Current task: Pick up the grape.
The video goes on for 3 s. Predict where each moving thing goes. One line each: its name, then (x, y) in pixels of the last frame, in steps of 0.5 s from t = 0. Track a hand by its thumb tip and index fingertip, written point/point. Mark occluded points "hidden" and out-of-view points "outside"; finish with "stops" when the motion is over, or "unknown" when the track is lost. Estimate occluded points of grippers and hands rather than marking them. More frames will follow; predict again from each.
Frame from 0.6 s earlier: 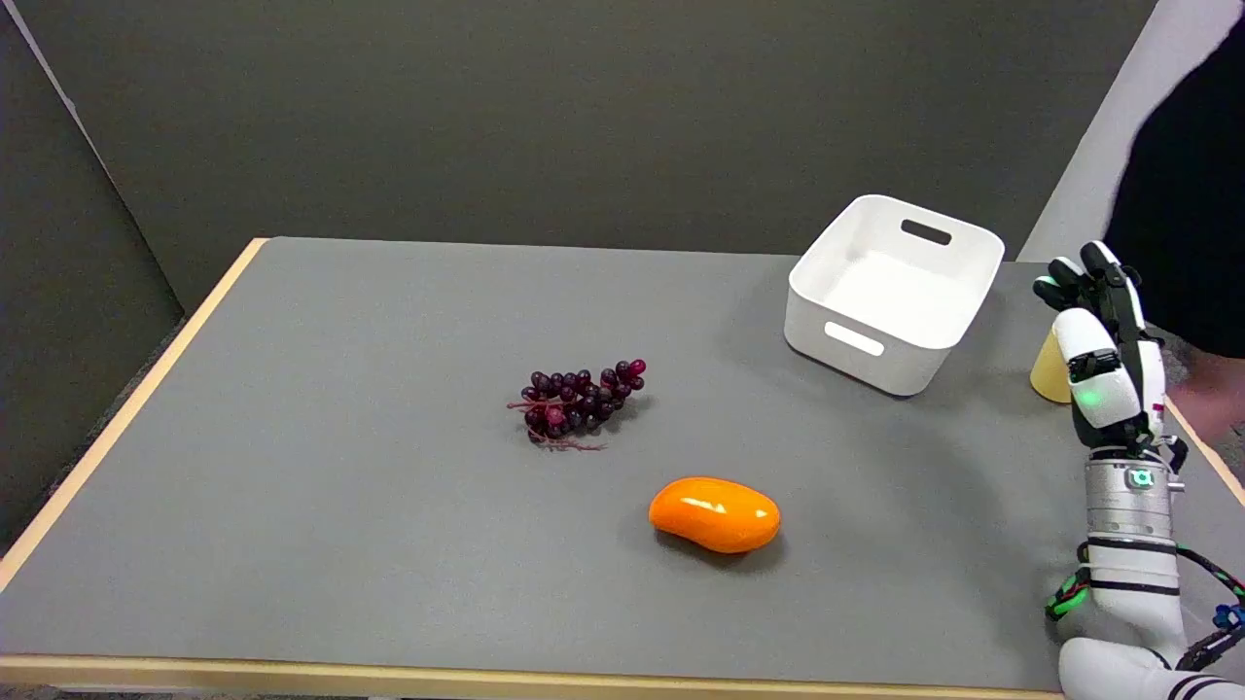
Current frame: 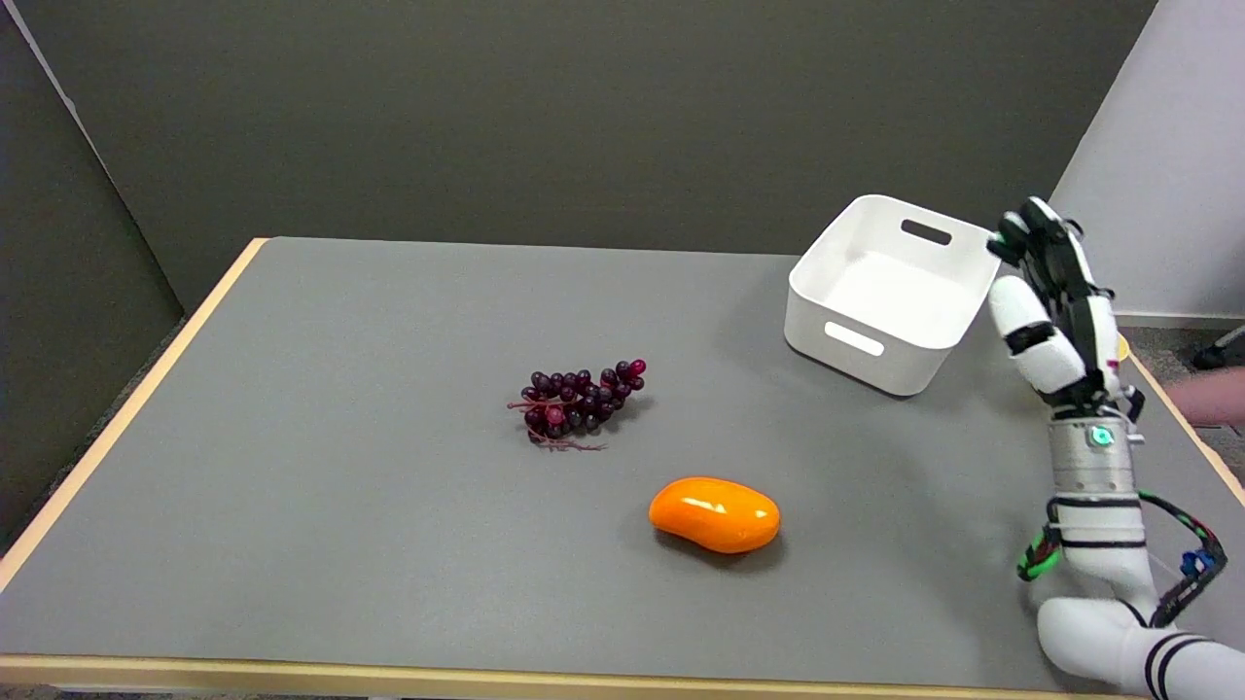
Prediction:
white five-fingered robot hand: (1002, 284)/(992, 243) (831, 241)/(866, 121) (568, 301)/(558, 179) (512, 430)/(498, 321) (533, 434)/(514, 351) (554, 439)/(531, 382) (566, 441)/(541, 401)

